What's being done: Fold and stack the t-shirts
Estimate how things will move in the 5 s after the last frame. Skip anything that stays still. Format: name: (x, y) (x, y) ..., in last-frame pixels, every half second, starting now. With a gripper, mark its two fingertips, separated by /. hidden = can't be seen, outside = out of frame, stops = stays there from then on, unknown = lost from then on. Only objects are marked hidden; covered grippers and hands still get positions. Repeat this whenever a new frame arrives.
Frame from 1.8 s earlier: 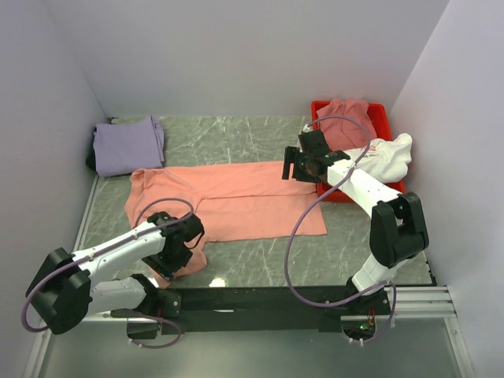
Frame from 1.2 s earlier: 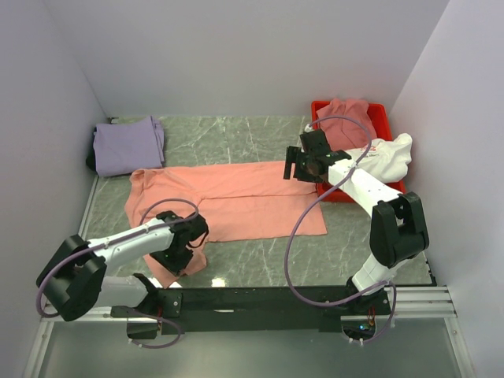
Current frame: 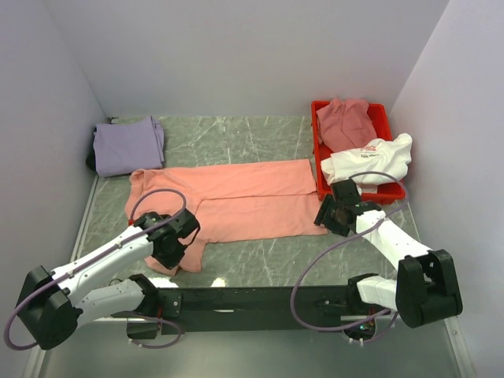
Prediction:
salmon pink t-shirt: (218, 208) (218, 208) (218, 213) (220, 207) (221, 202) stops
robot's left gripper: (176, 263)/(176, 263) (177, 260)/(177, 260) (172, 266)/(172, 266) (178, 249)/(179, 249) (178, 218)/(178, 217) (176, 204)/(176, 203) (172, 197)/(173, 196) (164, 198)/(184, 182) (164, 206)/(184, 187) (171, 208)/(183, 198) (168, 210)/(176, 203)
robot's right gripper: (316, 224)/(332, 231) (321, 230)/(324, 231) (323, 240)/(323, 240) (323, 227)/(323, 227) (322, 210)/(322, 210) (323, 205)/(323, 205) (322, 200)/(322, 200) (318, 197)/(330, 202) (295, 192)/(314, 196) (285, 201)/(303, 204) (285, 204)/(303, 207)

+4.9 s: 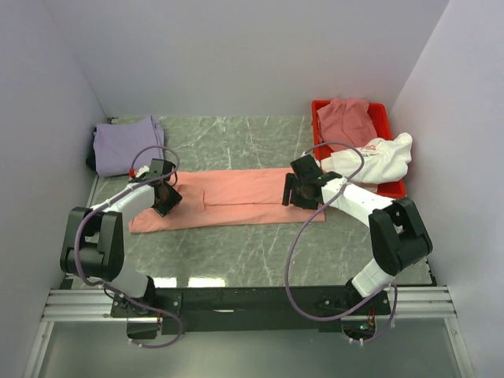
salmon pink t-shirt: (222, 198) (222, 198) (222, 198) (224, 198) (225, 198) (236, 205) (250, 224) (253, 217) (252, 209) (251, 201) (251, 199)
robot's left gripper: (168, 211)/(177, 203) (169, 200)/(170, 199) (162, 188)/(164, 185) (150, 190)/(168, 171) (170, 205)/(188, 188) (182, 198)/(202, 183) (219, 182)/(240, 171) (235, 162)/(256, 152) (237, 153)/(256, 142) (242, 144)/(259, 131) (232, 134)/(252, 121)
robot's right gripper: (285, 204)/(303, 207) (285, 205)/(303, 208) (286, 202)/(303, 204) (284, 181)/(302, 184) (278, 180)/(296, 182) (278, 216)/(296, 217) (257, 271)/(275, 266) (235, 268)/(251, 261) (226, 262)/(242, 255) (239, 233)/(259, 228) (276, 214)/(299, 214)

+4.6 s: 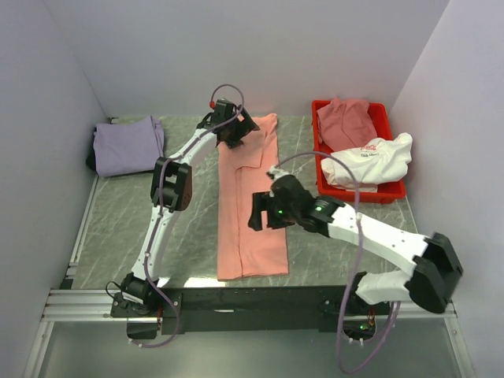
salmon pink t-shirt: (251, 199) (251, 199) (251, 199) (251, 199) (251, 199) (251, 199) (250, 201) (248, 202) (249, 186) (250, 175) (250, 171)
robot's left gripper: (243, 143)/(259, 129) (222, 135)/(243, 123) (185, 221)/(208, 208) (205, 269)/(225, 257) (215, 280)/(224, 276) (219, 277)/(219, 277) (217, 279)/(217, 279) (218, 277)/(218, 277) (222, 238)/(222, 238) (219, 196)/(219, 196) (225, 179)/(225, 179)
robot's right gripper: (249, 224)/(270, 221) (280, 213)/(302, 214) (280, 218)/(302, 218) (280, 230)/(301, 230) (281, 236)/(301, 236) (274, 266)/(292, 263) (280, 275)/(281, 275) (277, 273)/(277, 273) (277, 231)/(277, 231) (278, 195)/(278, 195) (279, 184)/(279, 184)

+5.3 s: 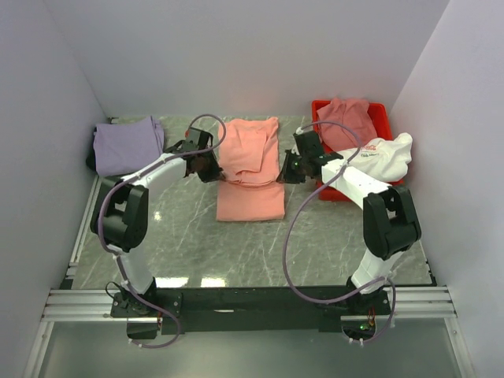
salmon pink t-shirt: (250, 170) (250, 170) (250, 170) (250, 170) (250, 170) (250, 170) (249, 173) (247, 186) (244, 201) (245, 203) (246, 199)
robot's left gripper: (224, 178)/(224, 178) (218, 181)/(226, 177) (202, 192)/(223, 180) (205, 223)/(225, 211) (212, 226)/(225, 218) (220, 220)/(223, 218) (222, 217)/(222, 217) (205, 223)/(205, 223) (190, 218)/(190, 218) (195, 198)/(195, 198) (209, 170)/(209, 170)
robot's right gripper: (278, 180)/(278, 180) (276, 176)/(279, 177) (275, 181)/(291, 185) (279, 213)/(297, 217) (277, 212)/(295, 217) (276, 216)/(292, 219) (278, 217)/(279, 217) (269, 234)/(269, 234) (265, 251)/(265, 251) (271, 234)/(271, 234) (279, 207)/(279, 207)

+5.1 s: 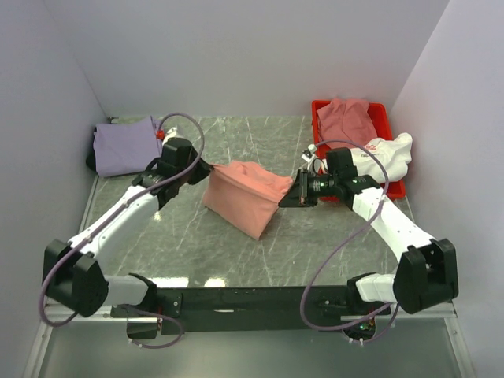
robot's left gripper: (210, 167)/(210, 167) (221, 157)/(221, 157) (222, 161)/(229, 157) (207, 163)/(228, 151) (217, 189)/(237, 178) (215, 207)/(233, 195) (208, 204)/(229, 193) (214, 178)/(234, 166) (214, 180)/(233, 168) (198, 167)/(219, 157) (194, 192)/(215, 182)
robot's right gripper: (280, 205)/(280, 205) (283, 193)/(283, 193) (284, 181)/(288, 184) (269, 179)/(278, 182) (238, 212)/(247, 214) (249, 227)/(259, 230) (254, 205)/(264, 204) (254, 172)/(265, 176) (258, 173)/(270, 178) (264, 168)/(282, 169) (304, 197)/(328, 202)

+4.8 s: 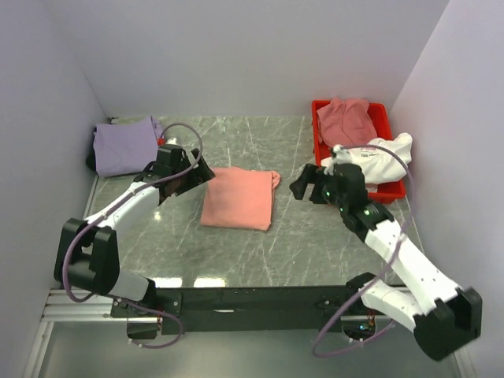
salmon pink t-shirt: (239, 198) (239, 198) (240, 198) (240, 197) (211, 178) (174, 155) (153, 141) (148, 133) (142, 134) (136, 142) (135, 143)
robot's left gripper: (192, 186)/(214, 175) (196, 197)/(217, 187) (210, 196)/(222, 191) (217, 194)/(217, 194) (186, 162)/(187, 162) (155, 144)/(156, 144) (141, 122)/(141, 122) (140, 107)/(140, 107) (123, 107)/(123, 107) (113, 135)/(113, 135) (90, 138)/(114, 129)
robot's right gripper: (291, 185)/(313, 187) (310, 202)/(334, 208) stops

